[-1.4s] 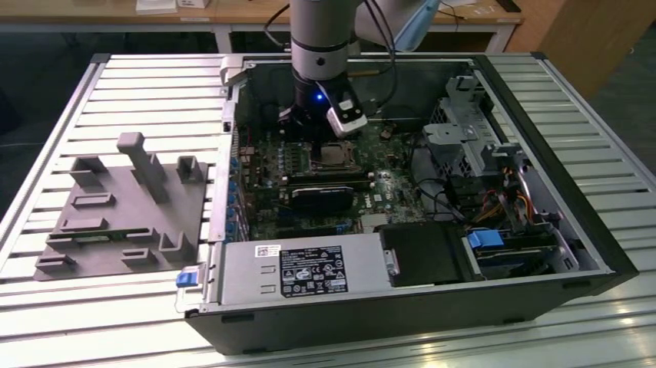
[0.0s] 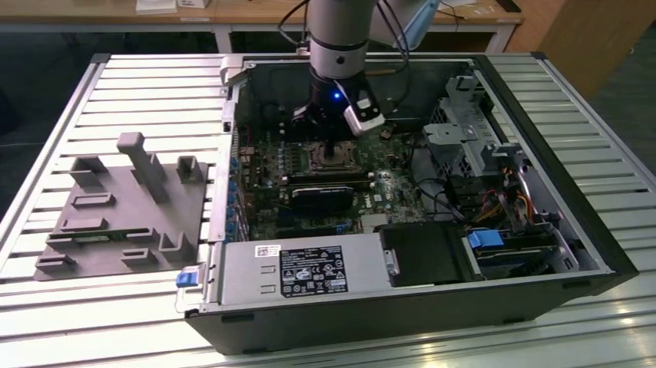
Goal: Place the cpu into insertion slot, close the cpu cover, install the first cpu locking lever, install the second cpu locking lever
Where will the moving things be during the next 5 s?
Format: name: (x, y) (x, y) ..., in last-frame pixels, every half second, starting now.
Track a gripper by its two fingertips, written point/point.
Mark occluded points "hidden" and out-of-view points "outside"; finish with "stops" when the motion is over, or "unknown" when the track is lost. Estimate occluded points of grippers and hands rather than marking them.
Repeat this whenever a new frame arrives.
gripper: (330, 153)/(330, 153) (334, 153)/(334, 153) (334, 149)/(334, 149) (334, 146)/(334, 146) (334, 146)/(334, 146) (334, 146)/(334, 146) (333, 146)/(333, 146) (330, 146)/(330, 146) (326, 147)/(326, 147) (319, 147)/(318, 147) (312, 147)/(312, 147)

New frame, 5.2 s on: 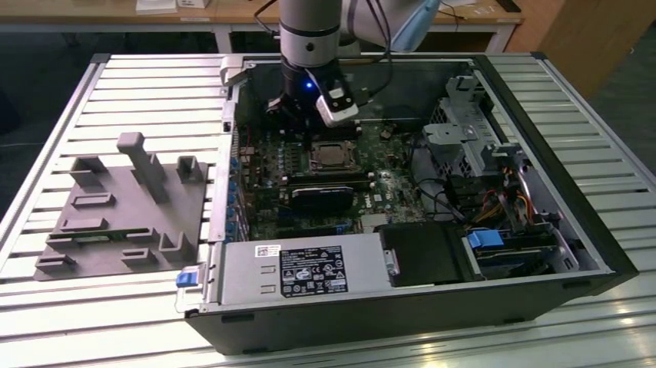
gripper: (309, 147)/(309, 147) (305, 147)/(304, 147) (304, 147)/(304, 147) (304, 146)/(304, 146) (304, 143)/(304, 143) (304, 138)/(304, 138) (304, 137)/(304, 137) (301, 137)/(301, 137) (299, 133)/(299, 133) (298, 127)/(298, 127) (296, 122)/(296, 122)

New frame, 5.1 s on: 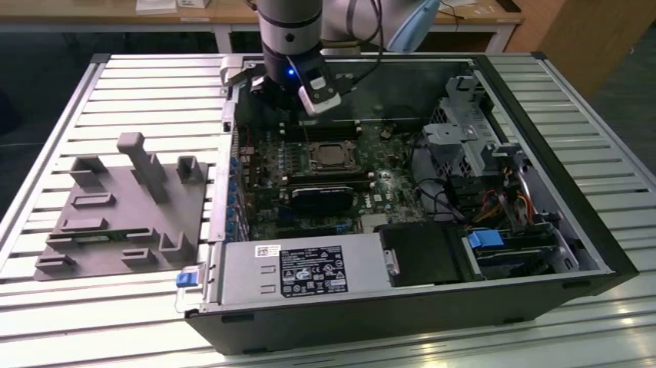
metal CPU locking lever: (305, 132) (308, 131) (310, 131) (313, 131) (318, 133) (322, 134) stops
gripper: (296, 121)/(296, 121) (297, 120)/(297, 120) (304, 119)/(304, 119) (315, 119)/(315, 119) (321, 119)/(321, 119) (321, 119)/(321, 119) (321, 119)/(321, 119) (326, 119)/(326, 119) (331, 119)/(330, 119) stops

